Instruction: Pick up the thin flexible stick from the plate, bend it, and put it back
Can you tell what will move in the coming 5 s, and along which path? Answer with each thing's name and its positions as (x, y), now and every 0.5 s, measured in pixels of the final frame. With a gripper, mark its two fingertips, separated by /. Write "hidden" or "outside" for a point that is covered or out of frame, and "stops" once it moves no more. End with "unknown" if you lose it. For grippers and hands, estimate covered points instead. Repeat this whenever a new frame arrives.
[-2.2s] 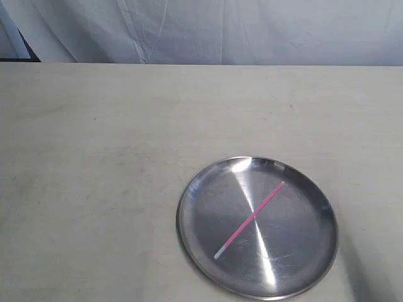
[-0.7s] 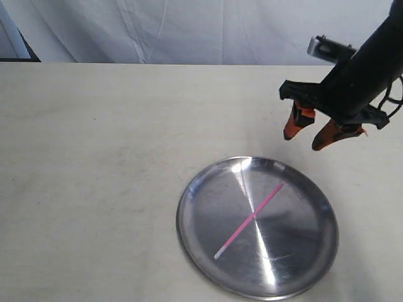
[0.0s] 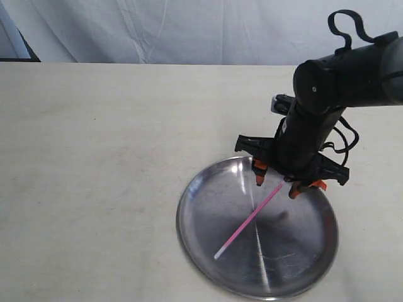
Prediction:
pink glow stick: (249, 220) (249, 220) (265, 228) (272, 233) (266, 222) (265, 207) (266, 194) (266, 187) (248, 178) (207, 155) (175, 146)
robot's left gripper: outside outside outside outside outside outside outside outside (61, 181)/(62, 176) (107, 173)/(118, 155) (130, 180)/(143, 170)
robot's right gripper: (260, 182)/(293, 193) (256, 194)/(288, 205) (262, 201)/(285, 209) (278, 208)/(280, 209) (266, 188)/(268, 189) (266, 167)/(268, 168) (265, 151)/(267, 151) (265, 143)/(268, 144) (242, 135)/(245, 135) (204, 102)/(206, 103) (173, 85)/(175, 87)

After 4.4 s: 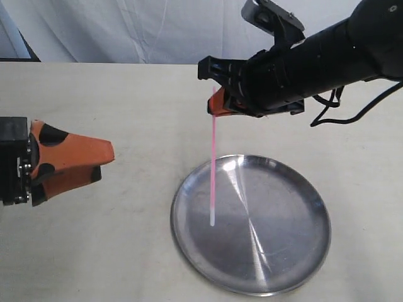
pink glow stick: (213, 157) (181, 148) (149, 139) (135, 128) (134, 130) (136, 133) (139, 136) (143, 131) (148, 124) (154, 122) (156, 125)
robot's left gripper: (102, 172)/(113, 153) (128, 177)/(140, 166) (137, 188)/(151, 180) (137, 187)/(148, 181) (142, 185)/(143, 185) (142, 187)/(143, 187) (142, 190)/(143, 190) (144, 179)/(146, 179) (145, 157)/(146, 158) (145, 146)/(146, 146) (140, 117)/(141, 117)
robot's right gripper: (213, 110)/(215, 110) (176, 85)/(178, 87) (152, 89)/(154, 91) (141, 72)/(144, 74) (141, 73)/(144, 74) (127, 71)/(155, 86) (135, 79)/(149, 87) (141, 82)/(143, 83) (148, 82)/(150, 83) (154, 86)/(156, 87) (151, 105)/(153, 105)

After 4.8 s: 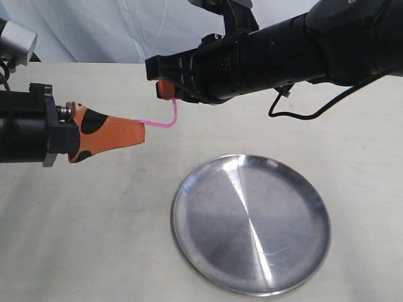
pink glow stick: (158, 125) (152, 125) (147, 125) (142, 126) (142, 132) (144, 163) (149, 180) (166, 161) (171, 142) (166, 129) (175, 135)
robot's left gripper: (143, 132)/(144, 133) (140, 114)/(140, 114) (136, 107)/(136, 107) (134, 101)/(134, 101) (129, 98)/(135, 96) (130, 103)/(142, 97) (129, 103)/(142, 97) (130, 105)/(142, 98) (139, 128)/(151, 124) (154, 168)/(158, 166) (165, 146)/(166, 146)
robot's right gripper: (154, 92)/(157, 92) (150, 112)/(152, 112) (147, 114)/(149, 114) (145, 115)/(147, 115) (144, 116)/(146, 116) (143, 119)/(145, 119) (137, 127)/(139, 127) (161, 116)/(163, 115) (172, 94)/(174, 94) (170, 84)/(172, 85) (173, 106)/(175, 106)

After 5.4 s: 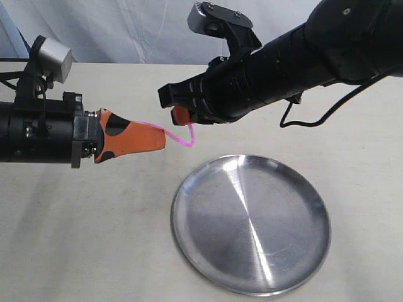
pink glow stick: (176, 138) (176, 141) (176, 144) (176, 146) (175, 149) (178, 157) (179, 159) (179, 157) (178, 152) (177, 147) (189, 152)
robot's left gripper: (166, 140)/(166, 140) (164, 136)/(164, 136) (163, 134)/(164, 134) (162, 133)/(163, 133) (163, 138)/(164, 137) (164, 147)/(165, 147) (164, 151)/(165, 150) (164, 152)/(165, 152) (164, 146)/(164, 146) (162, 131)/(163, 130) (156, 135)/(164, 131)
robot's right gripper: (171, 121)/(173, 121) (167, 134)/(169, 133) (164, 146)/(166, 145) (159, 152)/(160, 151) (159, 157)/(161, 155) (160, 164)/(160, 161) (159, 160)/(159, 158) (159, 161)/(159, 158) (158, 161)/(159, 159) (159, 148)/(161, 148) (172, 144)/(174, 143)

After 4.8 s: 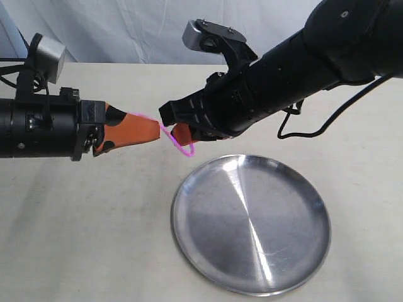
pink glow stick: (177, 145) (206, 163) (236, 184) (251, 211) (244, 226) (246, 227) stops
robot's left gripper: (161, 132)/(161, 131) (151, 148)/(165, 142) (145, 169)/(161, 166) (145, 171)/(160, 168) (144, 171)/(160, 169) (111, 116)/(111, 116) (4, 21)/(4, 21) stops
robot's right gripper: (171, 141)/(173, 141) (191, 146)/(193, 146) (245, 145)/(246, 144) (255, 181)/(257, 180) (249, 192)/(267, 182) (278, 118)/(278, 118) (312, 145)/(313, 144) (331, 149)/(332, 148) outside outside outside

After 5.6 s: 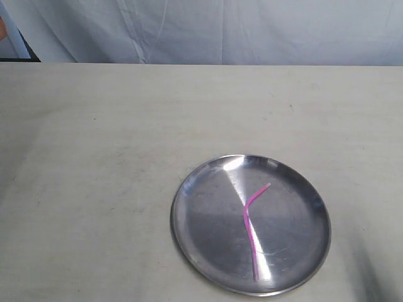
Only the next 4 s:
robot's left gripper: (1, 21)/(1, 21) outside outside outside outside stops

